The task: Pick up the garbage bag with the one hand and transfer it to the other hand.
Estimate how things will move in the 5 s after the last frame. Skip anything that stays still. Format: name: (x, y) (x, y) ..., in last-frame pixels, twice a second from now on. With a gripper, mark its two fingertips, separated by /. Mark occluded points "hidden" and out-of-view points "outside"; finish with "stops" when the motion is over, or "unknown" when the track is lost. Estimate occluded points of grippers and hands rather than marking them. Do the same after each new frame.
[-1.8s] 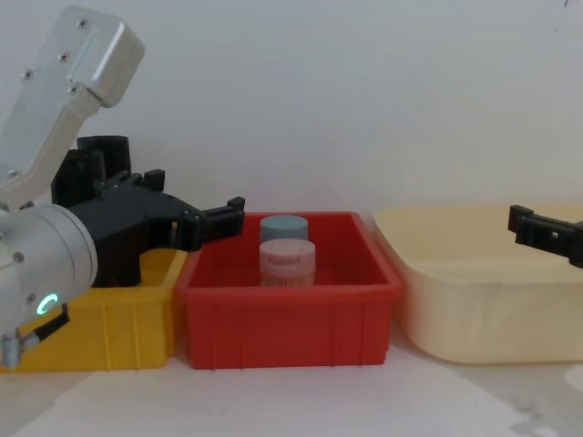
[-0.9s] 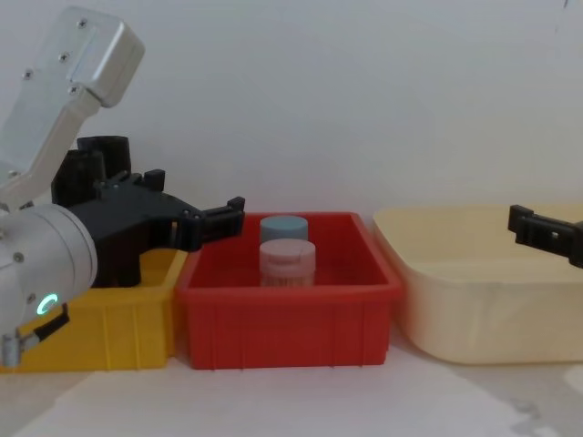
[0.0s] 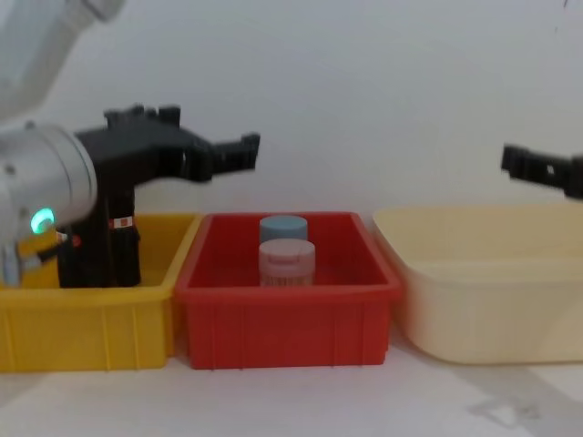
left gripper: (252, 152)/(172, 121) (155, 71)/(75, 44) (83, 58)/(15, 41) (70, 104)/(3, 98) (88, 149)/(22, 147) (111, 173)/(48, 170) (126, 182)/(63, 177) stops
right gripper: (513, 165)/(505, 157) (424, 72)/(430, 68) (351, 54)/(359, 50) (312, 85)/(318, 80) (296, 109)/(301, 103) (285, 122)/(290, 117) (269, 140)/(275, 135) (253, 176)/(258, 173) (250, 211)/(255, 208) (256, 237)/(260, 232) (258, 252)/(262, 246)

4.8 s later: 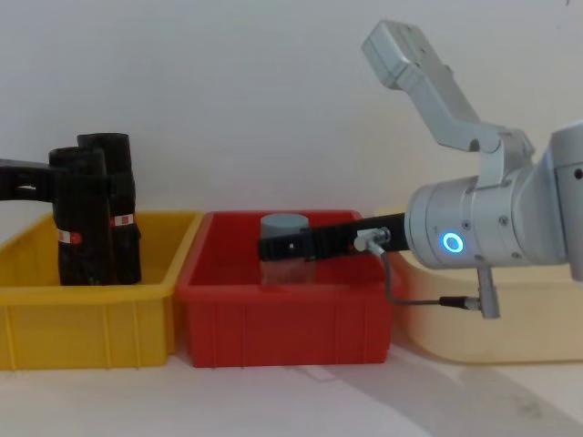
black garbage bag roll: (83, 221) (83, 221) (83, 221) (82, 221) (81, 221) (85, 204) (109, 122) (156, 46) (251, 5) (341, 5) (378, 8)
pink-lidded toothpick jar: (288, 278) (288, 278) (288, 278) (286, 277) (285, 277) (286, 259) (300, 173) (345, 100) (446, 86) (539, 154) (579, 219)
left gripper: (129, 185)/(66, 179) (129, 185)/(66, 179) (129, 185)/(66, 179) (123, 184)/(69, 179) (116, 182)/(73, 179) (113, 162)/(80, 159) (129, 63)/(97, 61) (138, 5)/(107, 3) outside outside outside
right gripper: (261, 250)/(264, 244) (254, 255)/(260, 248) (247, 259)/(255, 252) (249, 259)/(256, 252) (251, 258)/(258, 252) (256, 238)/(262, 233) (272, 143)/(278, 139) (318, 65)/(324, 63) (418, 52)/(424, 51) (512, 106)/(517, 104) (552, 152)/(556, 149)

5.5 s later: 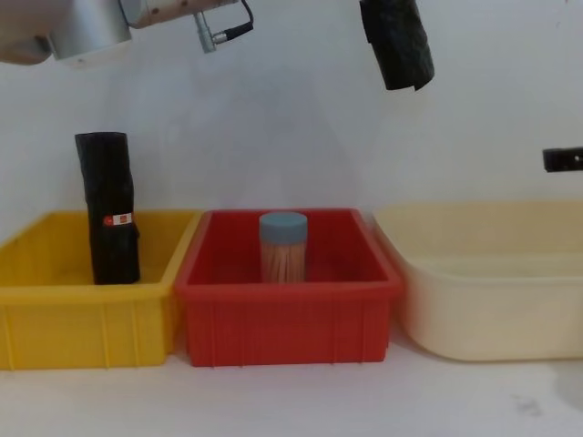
black garbage bag roll: (389, 9) (393, 9) (393, 9) (393, 9) (394, 8) (395, 8) (396, 7) (402, 7) (424, 15) (454, 44) (516, 155)
right gripper: (546, 161)/(552, 158) (476, 103)/(486, 101) (381, 5)/(394, 7) outside outside outside (350, 18)/(370, 21) (358, 19)/(374, 21) (383, 26)/(398, 28) (415, 36)/(430, 37) (474, 54)/(488, 54)

